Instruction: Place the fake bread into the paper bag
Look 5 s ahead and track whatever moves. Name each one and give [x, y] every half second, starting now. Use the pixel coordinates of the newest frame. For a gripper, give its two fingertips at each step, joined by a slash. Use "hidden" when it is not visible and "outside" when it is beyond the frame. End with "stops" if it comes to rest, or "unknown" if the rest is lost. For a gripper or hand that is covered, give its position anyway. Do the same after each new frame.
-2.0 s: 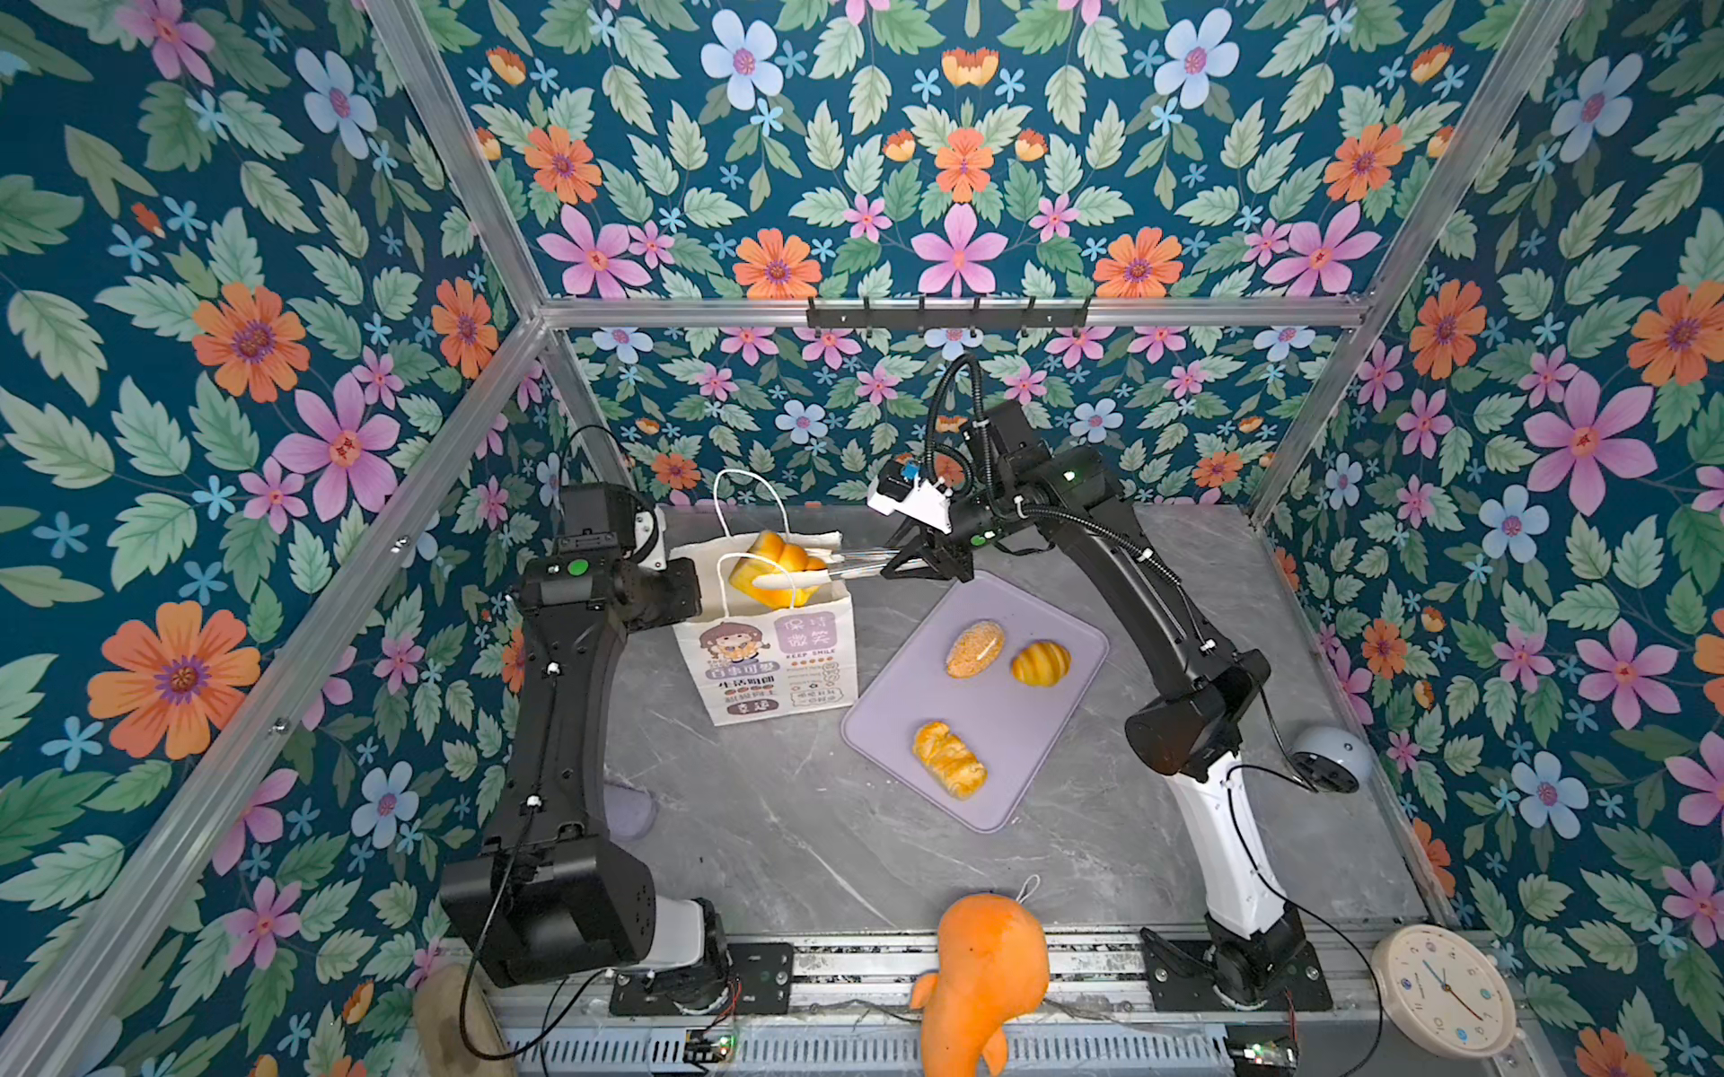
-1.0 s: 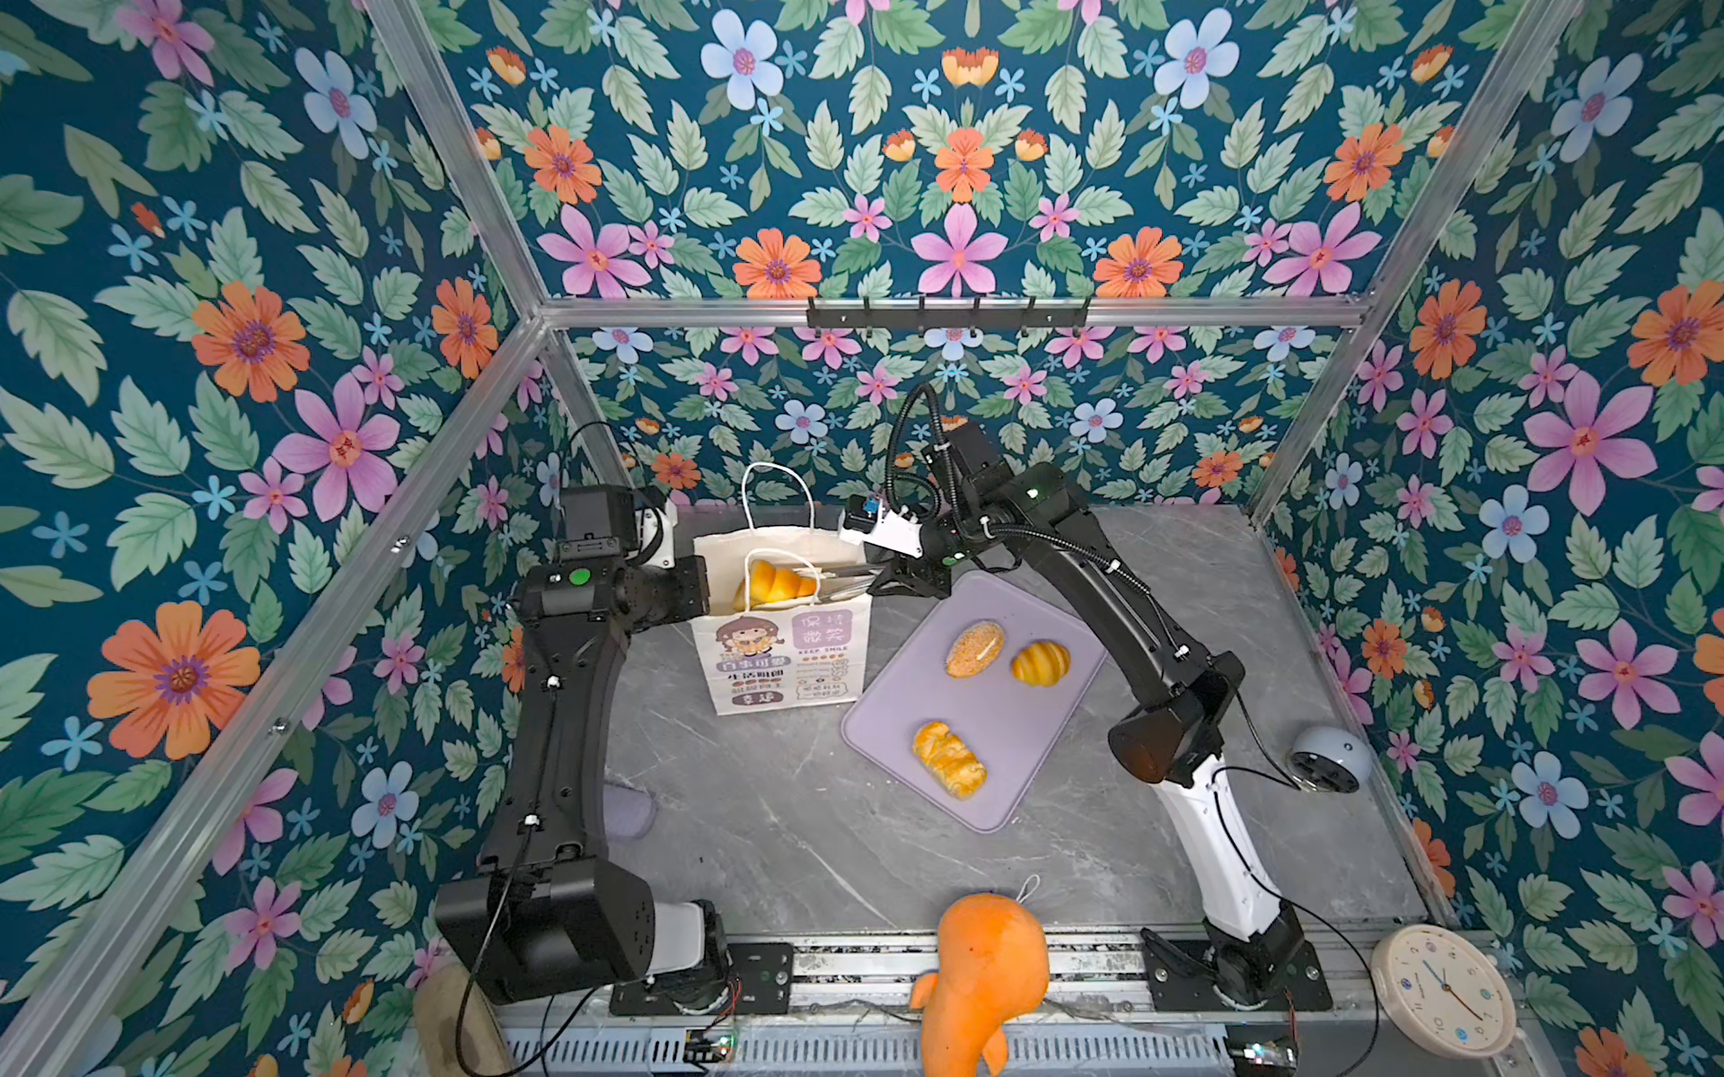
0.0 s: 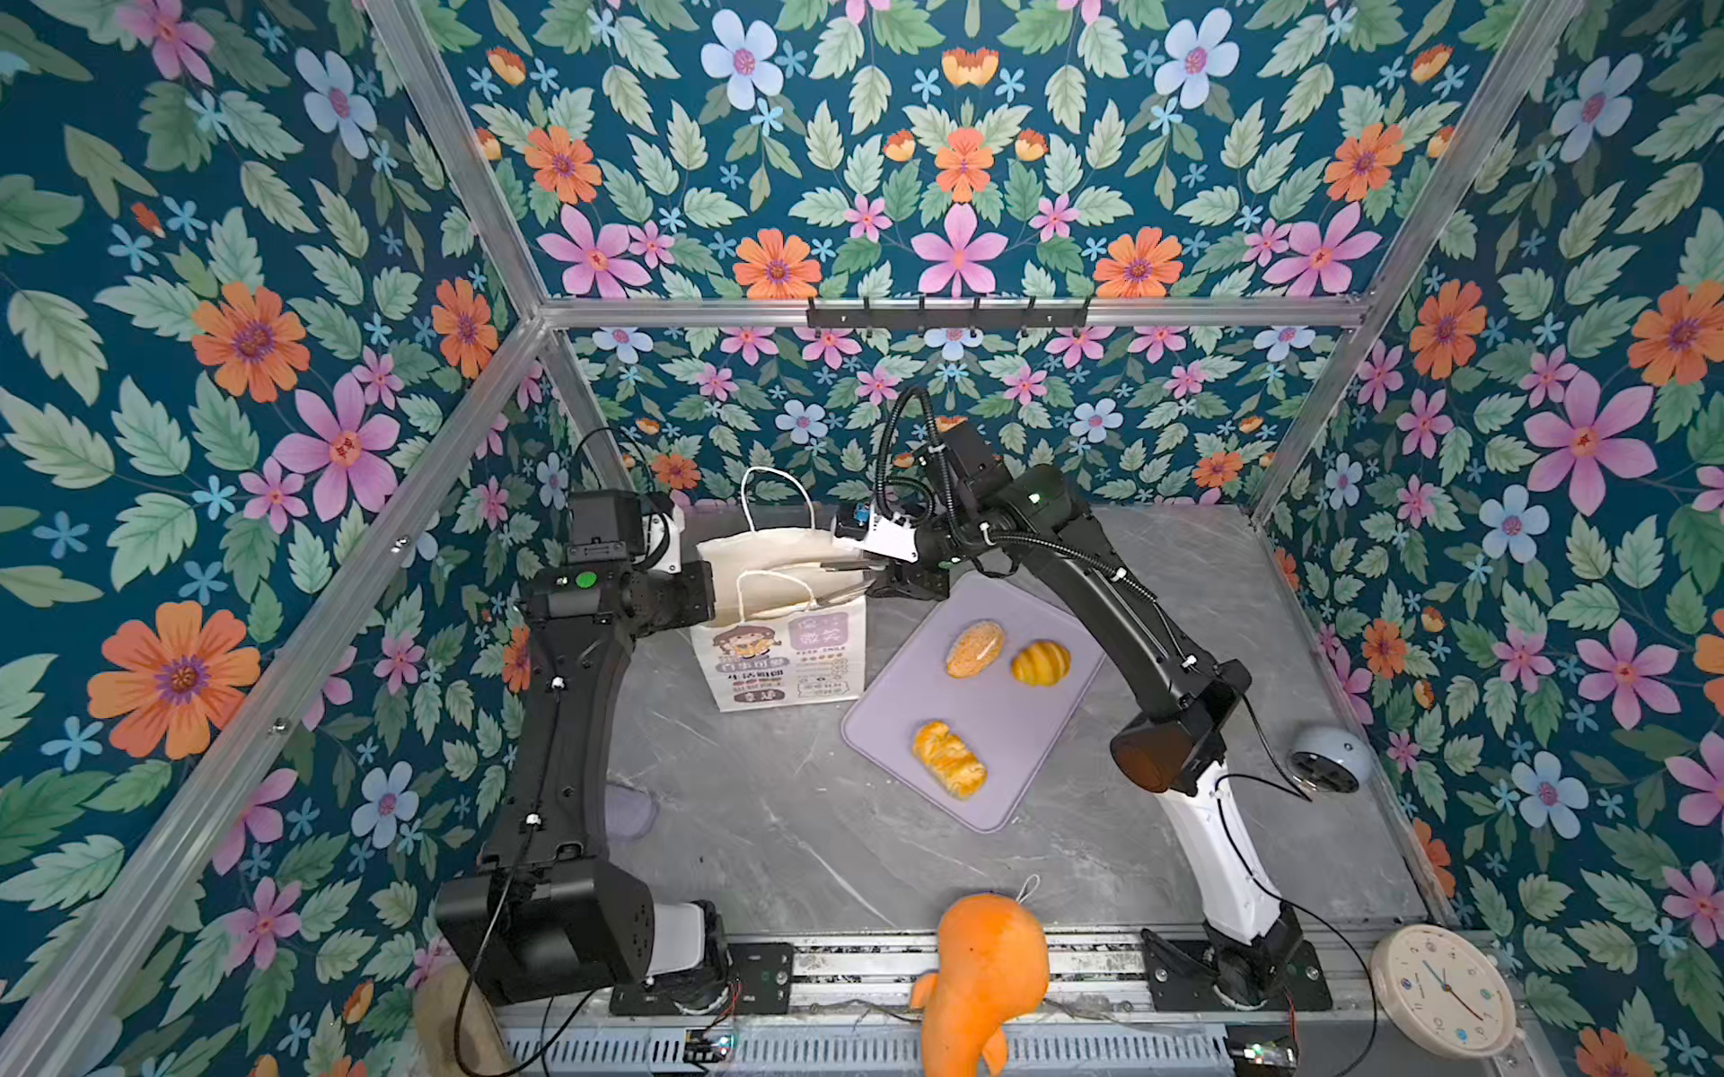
long twisted bread: [948, 757] [948, 757] [948, 757] [948, 757] [948, 757] [948, 757] [948, 757] [948, 757] [947, 753] [947, 707] [950, 604]
white-tipped tongs: [846, 565] [891, 594] [936, 623] [980, 652] [983, 692] [985, 732] [986, 758] [985, 758] [982, 756] [987, 717] [1004, 624]
right gripper: [865, 587]/[873, 555] [913, 616]/[924, 586] [962, 644]/[975, 617] [1010, 673]/[1026, 649] [1002, 710]/[1017, 686] [994, 748]/[1008, 723] [988, 771]/[1001, 747] [983, 772]/[996, 747] [976, 767]/[989, 745] [984, 727]/[997, 708] [1014, 638]/[1026, 620]

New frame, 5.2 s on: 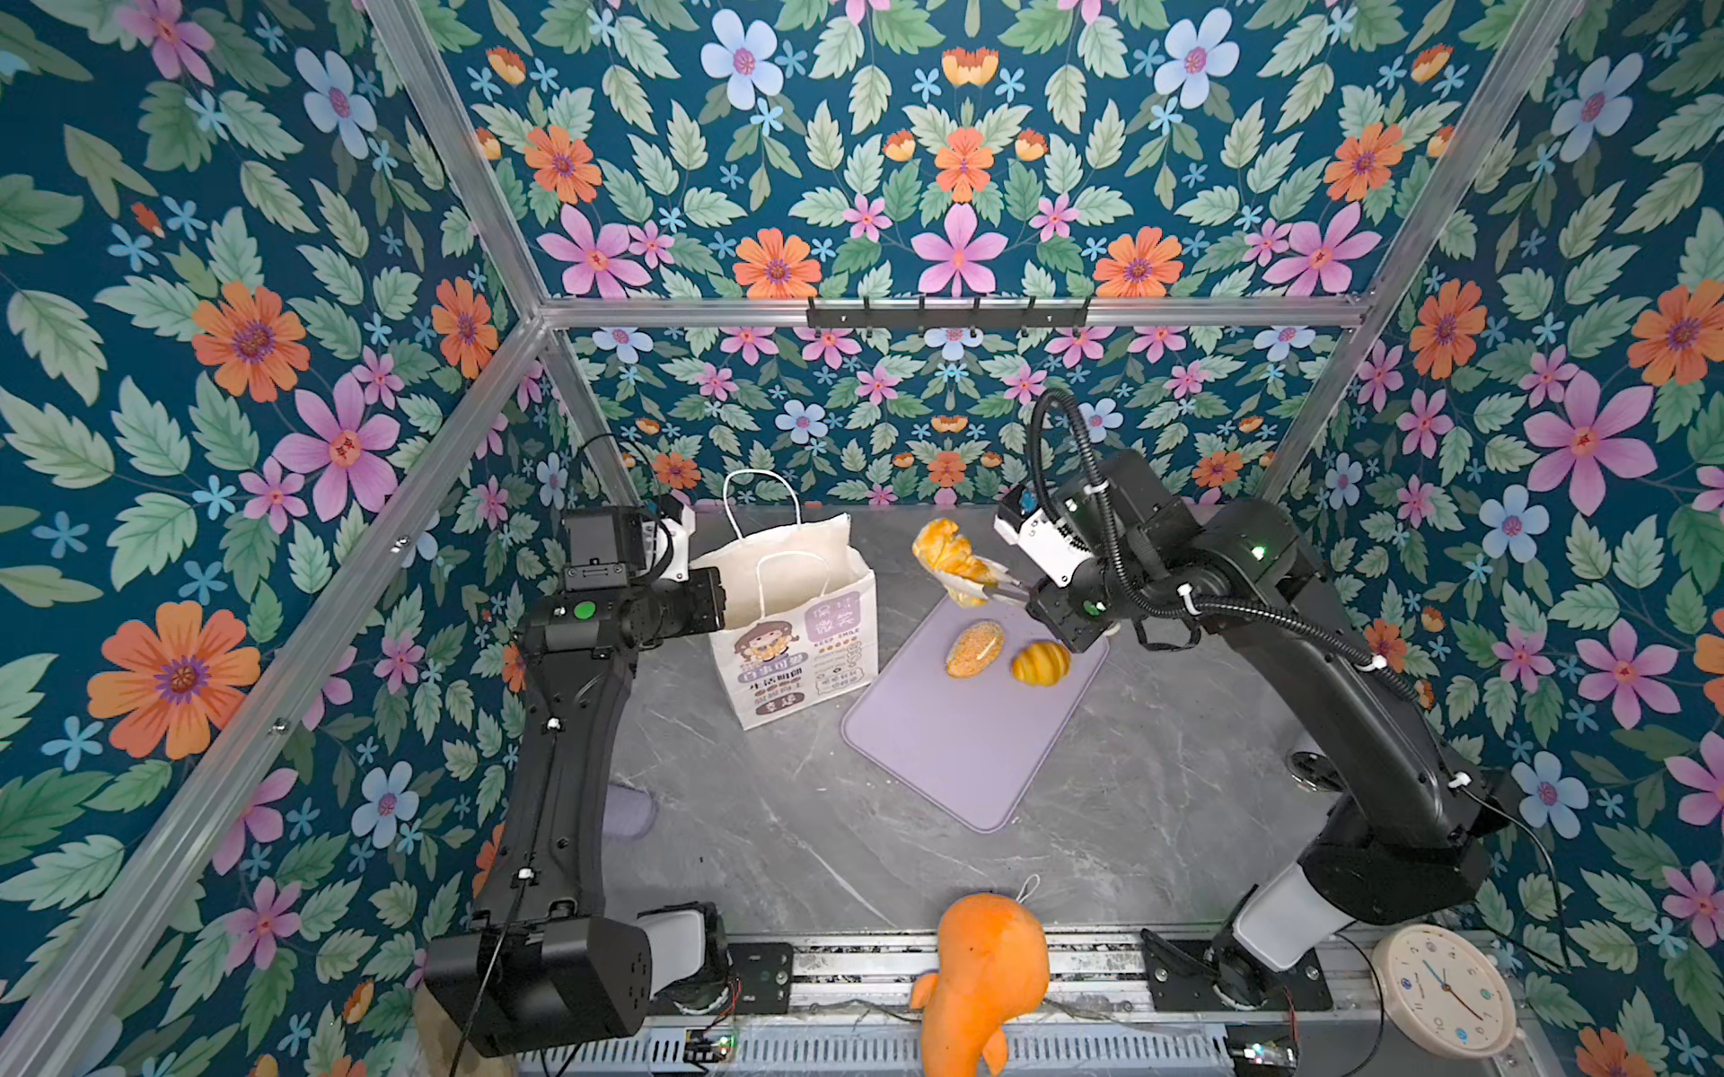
long twisted bread: [951, 563] [906, 541] [860, 519] [838, 525] [835, 530] [827, 522] [812, 537] [798, 552] [792, 565] [788, 579] hidden
white-tipped tongs: [1010, 587] [972, 564] [934, 540] [913, 544] [908, 544] [897, 536] [884, 546] [870, 555] [864, 562] stops
left gripper: [727, 592]/[722, 603] [731, 570]/[726, 587] [735, 548]/[729, 571] [711, 590]/[706, 603] [714, 598]/[711, 611] [719, 584]/[716, 598] stops
right gripper: [1026, 603]/[1037, 584] [998, 577]/[1007, 559] [970, 552]/[976, 533] [951, 552]/[959, 533] [945, 552]/[954, 533] [935, 544]/[943, 525] [919, 554]/[927, 535] [903, 563]/[911, 545] [897, 570]/[905, 550] stops

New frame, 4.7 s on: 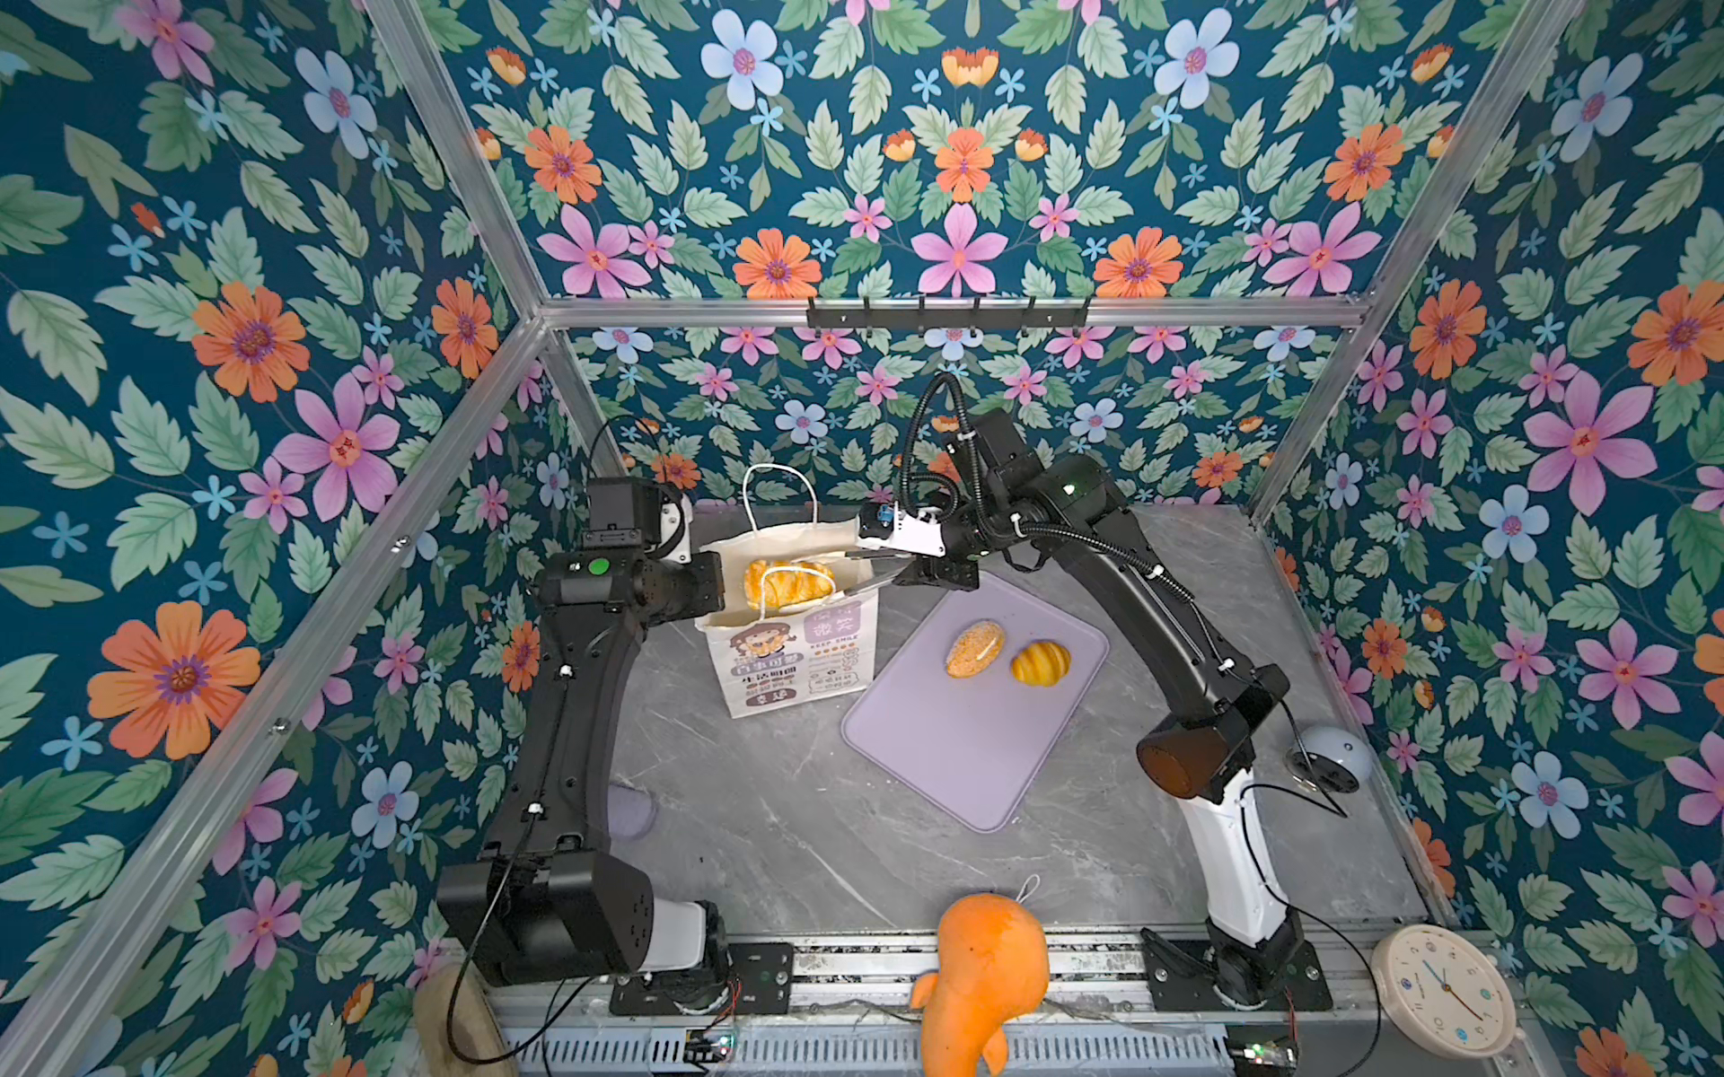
white-tipped tongs: [859, 571] [859, 560] [867, 549] [921, 549] [1011, 616] [1066, 665] [1083, 662] [1084, 665] [1077, 676] [1075, 669] [1078, 660]
right gripper: [892, 579]/[900, 557] [892, 576]/[900, 547] [900, 565]/[908, 538] [962, 565]/[973, 536] [1028, 631]/[1042, 607] [1063, 675]/[1079, 654] [1081, 674]/[1097, 652] [1082, 679]/[1096, 653] [1067, 692]/[1080, 662] [1067, 685]/[1078, 658] [1071, 676]/[1081, 649]

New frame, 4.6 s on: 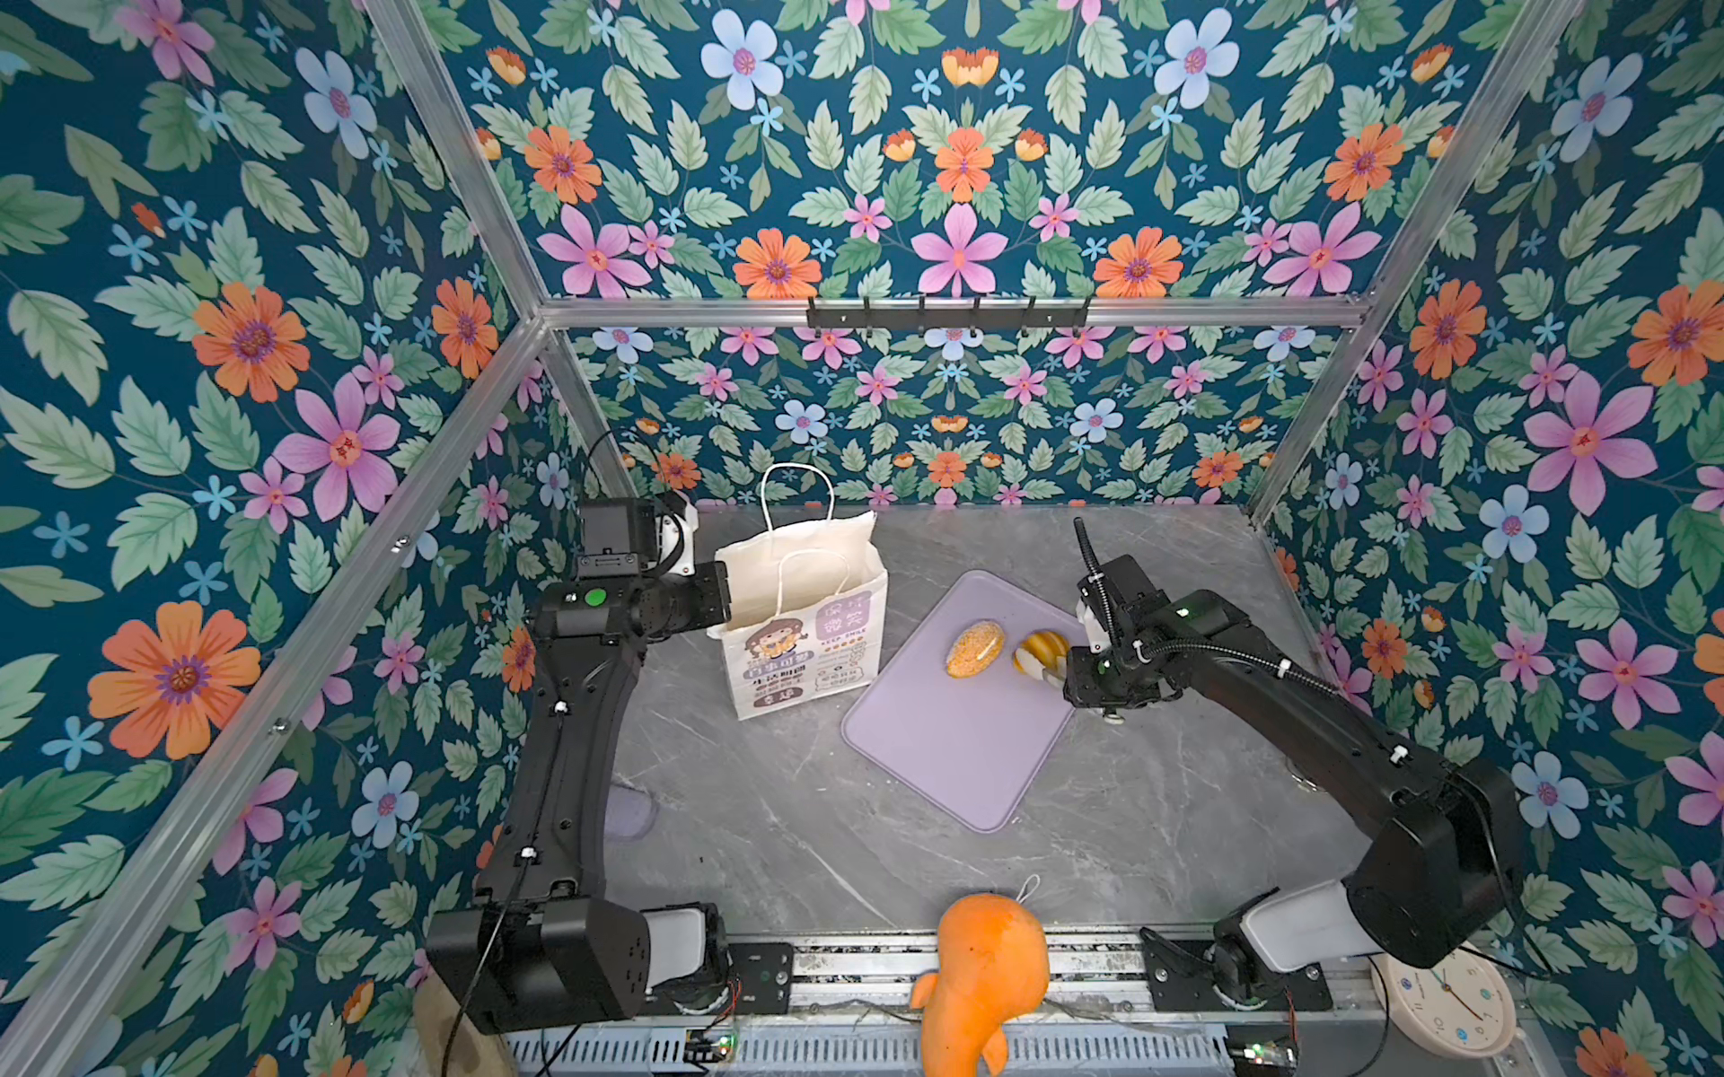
white-tipped tongs: [1075, 668] [1078, 658] [1082, 648] [1055, 644] [1026, 641] [1017, 639] [1016, 638] [1013, 637] [1007, 634] stops
right gripper: [1067, 684]/[1077, 657] [1072, 674]/[1082, 647] [1077, 664]/[1087, 637] [1051, 660]/[1063, 630] [1023, 658]/[1034, 626] [1010, 655]/[1021, 623] [1006, 654]/[1017, 622] [1000, 651]/[1011, 619] [993, 649]/[1004, 617] stops

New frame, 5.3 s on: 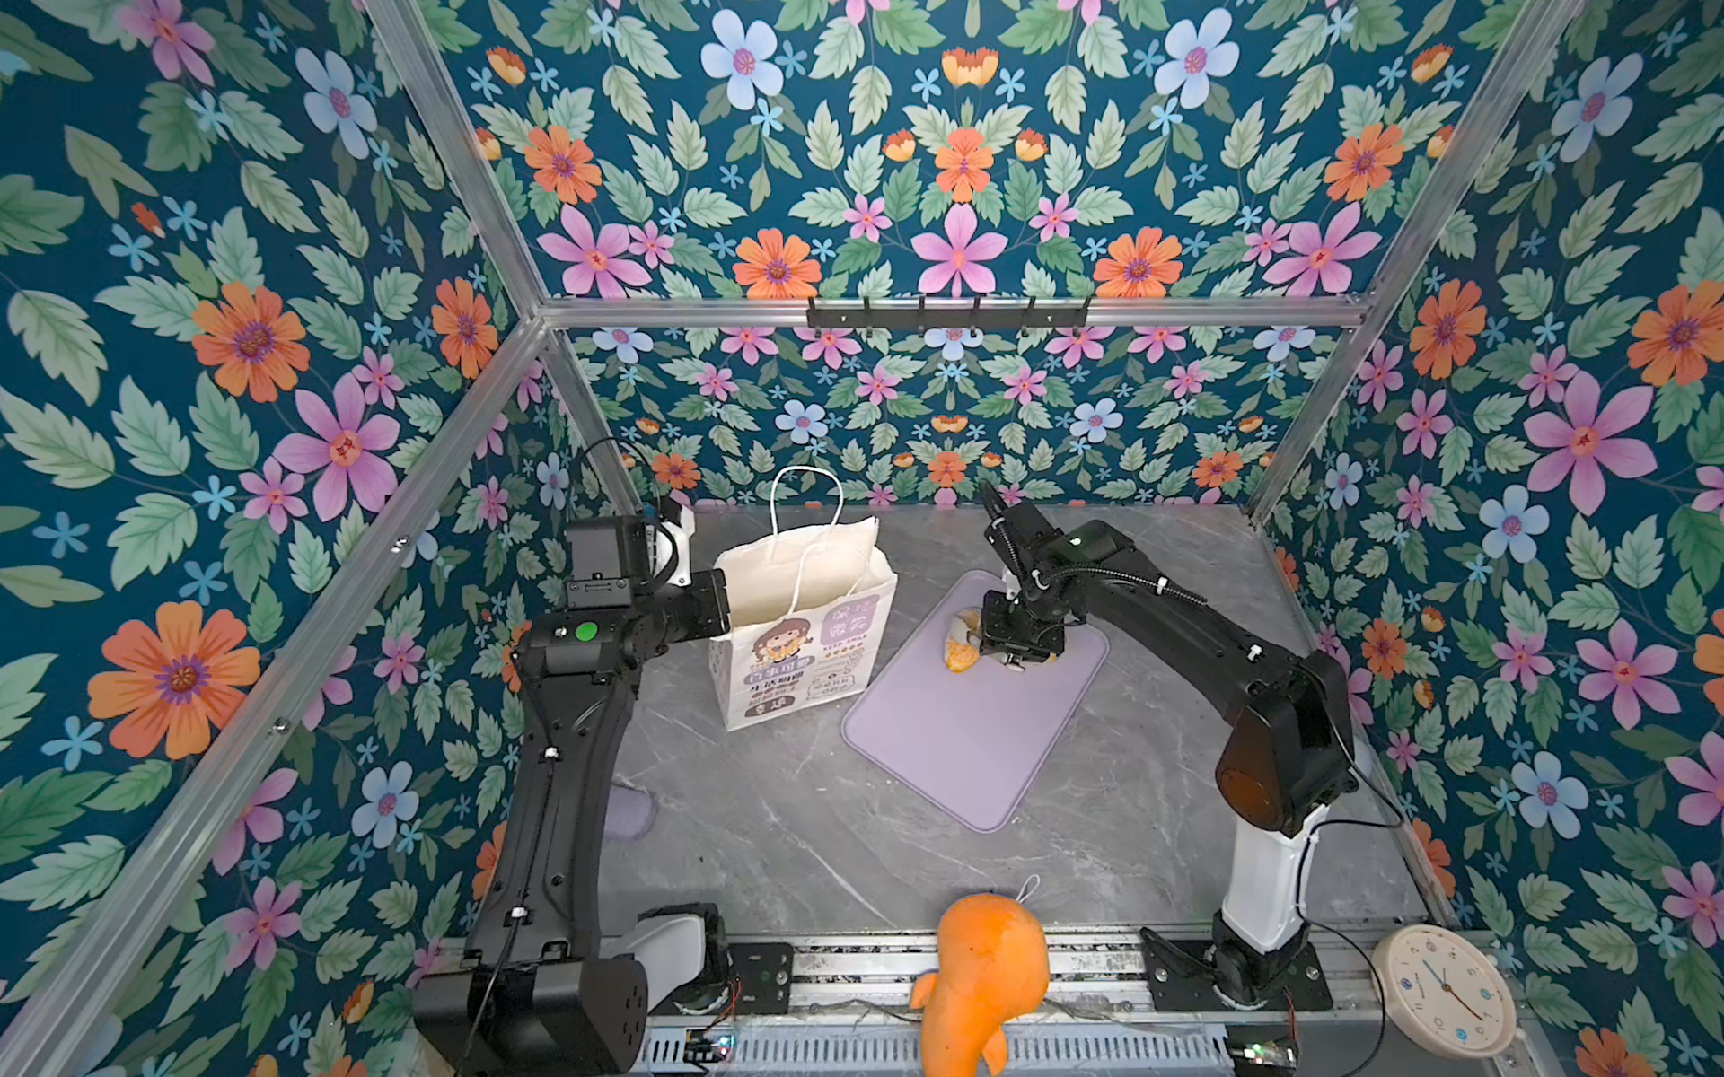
oval sesame bread: [964, 641] [964, 620] [953, 554] [897, 505] [848, 531] [799, 557] [788, 569] [784, 580] [779, 591] hidden hidden
white-tipped tongs: [999, 630] [1005, 608] [1007, 563] [964, 529] [921, 545] [878, 561] [868, 569] [863, 576] [857, 583] [867, 574] [880, 561]
right gripper: [980, 641]/[989, 617] [992, 622]/[1000, 598] [1006, 579]/[1014, 558] [978, 547]/[987, 529] [947, 561]/[956, 542] [915, 574]/[925, 556] [903, 582]/[914, 563] [895, 590]/[906, 569] [887, 597]/[898, 575] [901, 589]/[913, 566] [918, 579]/[931, 553]

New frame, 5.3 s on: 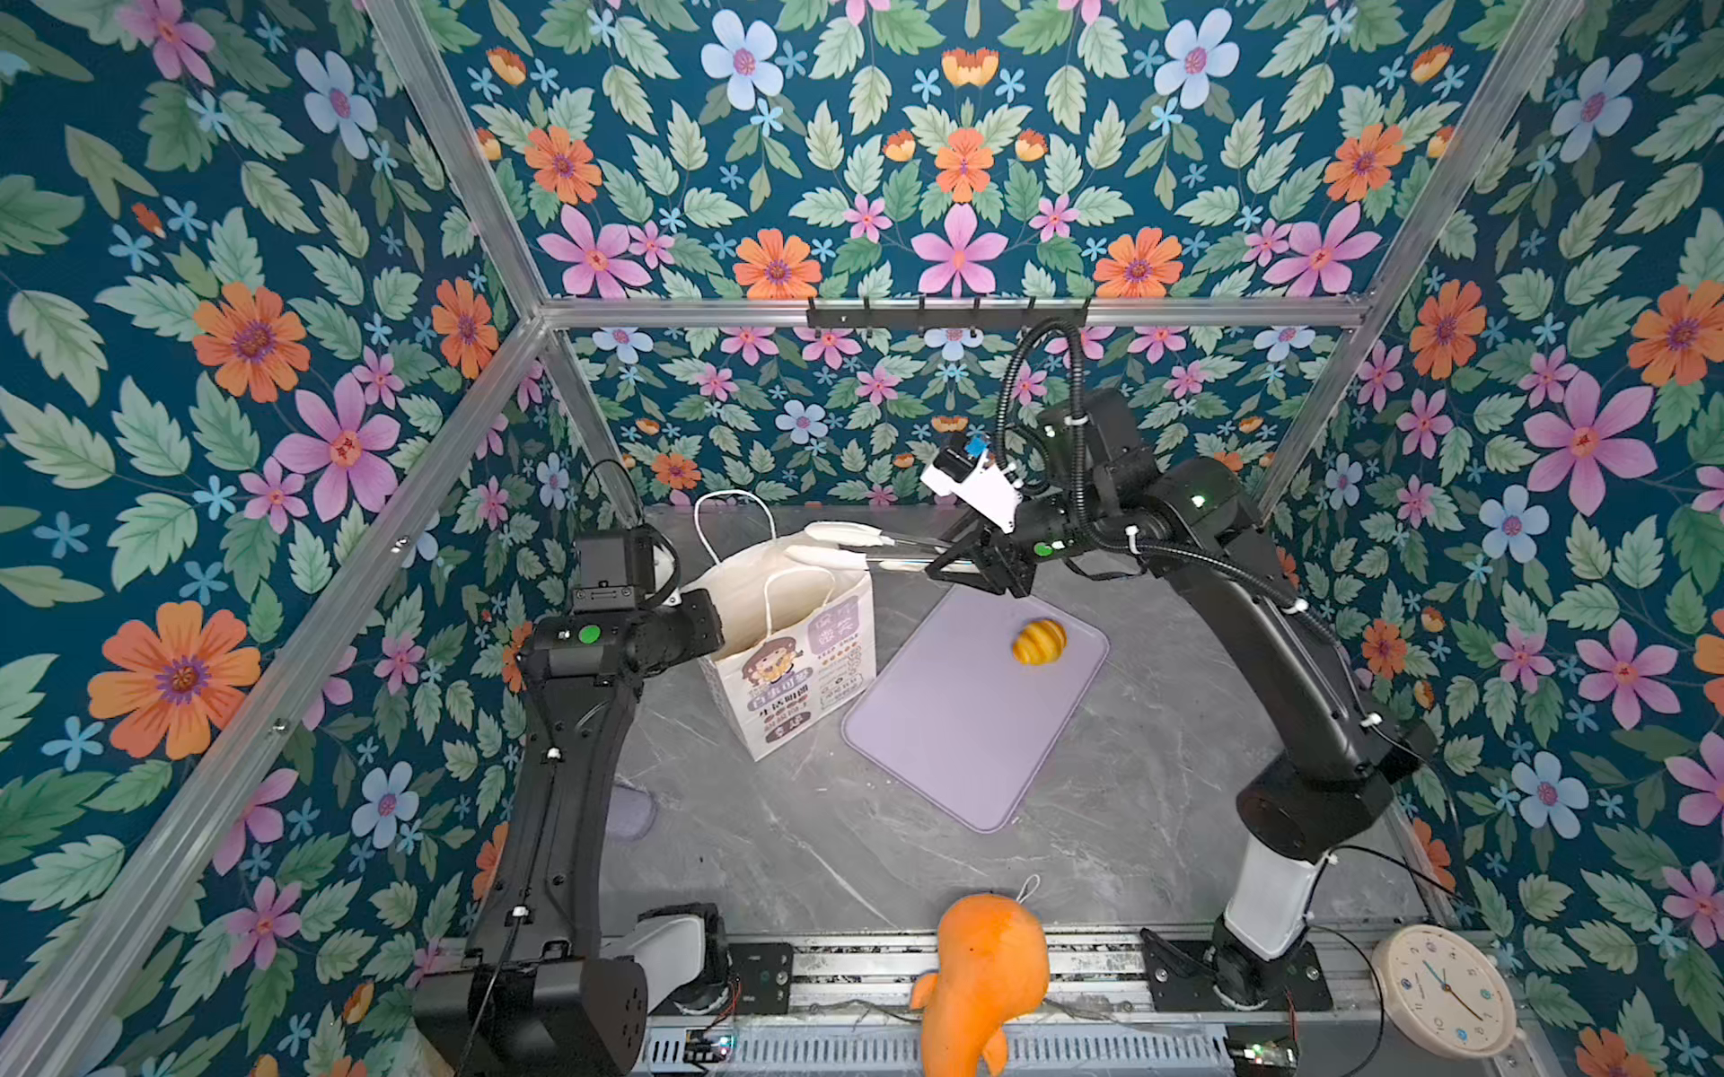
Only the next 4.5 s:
round striped bread: [1040, 641] [1040, 641] [1040, 641] [1040, 641] [1040, 641] [1038, 639] [1034, 630] [1021, 609] [925, 537] [825, 519]
white-tipped tongs: [886, 555] [1042, 595] [1092, 630] [1080, 644] [1071, 649] [1065, 650] [1063, 643] [1053, 629] [981, 571] [894, 549]
right gripper: [927, 574]/[940, 547] [1056, 620]/[1073, 599] [1090, 650]/[1107, 629] [1071, 661]/[1087, 637] [1057, 664]/[1074, 641] [1049, 663]/[1063, 642] [1046, 657]/[1060, 635] [1041, 645]/[1056, 623] [988, 595]/[1004, 577] [912, 574]/[927, 556]

